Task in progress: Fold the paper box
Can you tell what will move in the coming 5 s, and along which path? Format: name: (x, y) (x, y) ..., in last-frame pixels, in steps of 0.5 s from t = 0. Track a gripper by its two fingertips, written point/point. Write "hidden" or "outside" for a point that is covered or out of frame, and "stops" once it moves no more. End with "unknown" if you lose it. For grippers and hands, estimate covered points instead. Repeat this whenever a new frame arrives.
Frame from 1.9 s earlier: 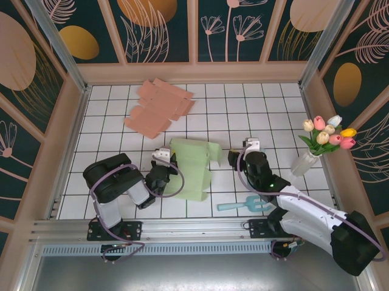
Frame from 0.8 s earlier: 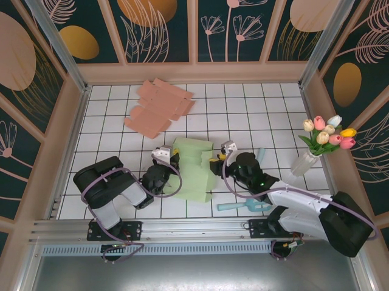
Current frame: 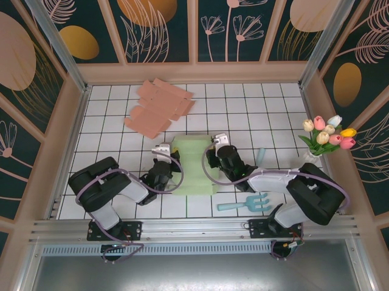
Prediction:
light green paper box: (194, 165) (198, 162) (200, 162) (202, 164) (201, 171) (195, 167) (199, 156) (205, 150) stops
robot's left gripper: (175, 149)/(176, 149) (177, 148)/(178, 148) (174, 148)/(175, 148) (186, 143)/(187, 143) (202, 145)/(203, 145) (200, 148)/(200, 149) (199, 144)/(199, 145) (201, 132)/(203, 139) (192, 110)/(201, 117) (169, 118)/(187, 116) (180, 134)/(195, 131)
robot's right gripper: (209, 148)/(213, 146) (214, 142)/(216, 141) (208, 149)/(217, 147) (223, 140)/(235, 139) (243, 141)/(255, 141) (241, 151)/(252, 151) (236, 160)/(246, 159) (237, 159)/(247, 158) (240, 157)/(250, 157) (237, 159)/(248, 159) (236, 160)/(247, 159)

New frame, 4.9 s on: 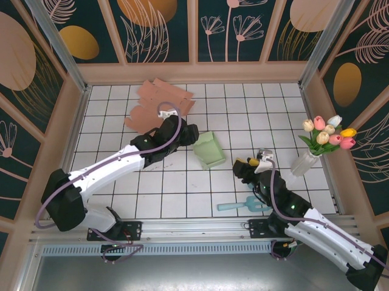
light green paper box: (206, 149) (205, 146) (199, 148) (194, 149) (194, 150) (194, 149) (194, 148) (194, 147) (197, 145) (198, 143) (197, 141)
robot's left gripper: (177, 132)/(193, 129) (189, 132)/(189, 132) (184, 121)/(185, 121) (191, 137)/(191, 138) (191, 135)/(192, 136) (193, 137)/(194, 138) (195, 140)/(195, 140) (196, 140)/(197, 140) (200, 137)/(201, 138) (203, 135)/(204, 135) (196, 125)/(196, 125)
robot's right gripper: (237, 159)/(248, 159) (232, 161)/(243, 160) (216, 141)/(228, 136) (215, 142)/(224, 136) (212, 149)/(218, 146) (212, 150)/(218, 149) (215, 150)/(219, 150) (214, 149)/(218, 149) (214, 148)/(217, 148) (216, 147)/(219, 146) (216, 142)/(218, 141)

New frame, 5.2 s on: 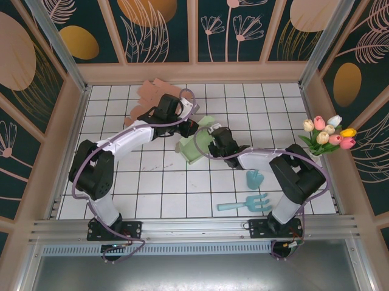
light green paper box: (197, 141) (194, 140) (191, 139) (192, 142) (193, 145) (193, 146) (193, 147) (193, 147) (194, 147) (202, 147) (201, 149)
robot's left gripper: (197, 127)/(198, 127) (188, 118)/(190, 118) (189, 126)/(191, 126) (190, 130)/(192, 131) (191, 124)/(193, 125) (179, 121)/(189, 123) (155, 158)/(172, 161) (164, 149)/(182, 157) (178, 139)/(188, 144) (189, 140)/(189, 140) (186, 140)/(186, 141)
robot's right gripper: (215, 143)/(216, 142) (215, 143)/(216, 141) (209, 144)/(217, 138) (212, 126)/(222, 121) (211, 134)/(219, 129) (208, 140)/(216, 135) (207, 138)/(215, 135) (207, 137)/(215, 134) (207, 137)/(214, 133) (205, 139)/(212, 134) (208, 145)/(212, 142)

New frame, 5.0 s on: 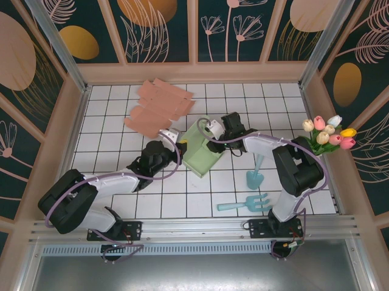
light green paper box: (201, 149) (198, 147) (197, 146) (198, 148) (200, 149) (203, 155) (201, 154) (195, 151) (194, 153) (190, 154) (187, 153)
robot's left gripper: (186, 140)/(186, 141) (184, 138)/(184, 138) (181, 138)/(182, 138) (184, 139)/(185, 140) (186, 142)/(186, 142) (191, 148)/(192, 149) (187, 147)/(188, 147) (181, 145)/(181, 145) (179, 147)/(179, 147) (175, 149)/(176, 149) (170, 149)/(171, 149)
robot's right gripper: (209, 145)/(212, 142) (211, 146)/(213, 144) (212, 144)/(213, 143) (210, 149)/(213, 145) (206, 142)/(214, 135) (220, 134)/(230, 131) (230, 137)/(237, 129) (216, 145)/(222, 135) (207, 149)/(211, 141) (207, 151)/(208, 148) (206, 148)/(206, 147)

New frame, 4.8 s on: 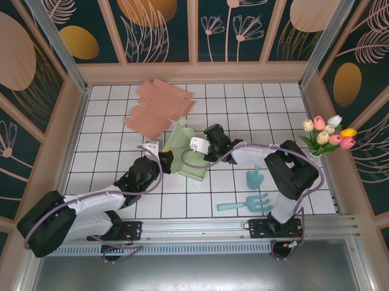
light green paper box: (187, 153) (187, 152) (192, 157) (197, 161) (201, 166) (202, 172) (200, 169) (200, 169) (202, 170) (196, 164) (190, 157)
robot's left gripper: (171, 149)/(171, 149) (172, 149)/(172, 149) (174, 147)/(175, 147) (179, 149)/(180, 149) (185, 160)/(185, 161) (187, 163)/(187, 164) (186, 162)/(187, 163) (185, 161)/(185, 162) (188, 163)/(189, 164) (182, 155)/(183, 156) (173, 151)/(173, 151)
robot's right gripper: (207, 149)/(207, 148) (206, 149)/(206, 149) (205, 147)/(205, 146) (211, 140)/(215, 130) (223, 141)/(227, 131) (211, 155)/(213, 145) (209, 151)/(209, 151) (208, 153)/(209, 144) (210, 157)/(210, 155) (209, 156)/(209, 145) (205, 147)/(208, 140)

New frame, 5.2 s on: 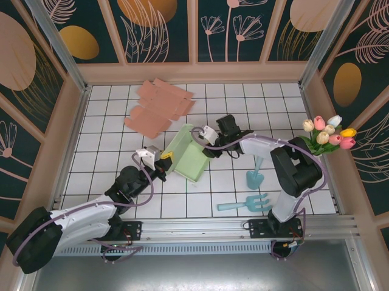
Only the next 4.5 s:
robot's right gripper: (204, 151)/(207, 146) (200, 149)/(201, 148) (201, 146)/(207, 138) (202, 141)/(210, 136) (203, 141)/(208, 140) (202, 144)/(207, 142) (202, 144)/(207, 143) (200, 145)/(206, 143) (197, 147)/(205, 142) (206, 140)/(212, 134)

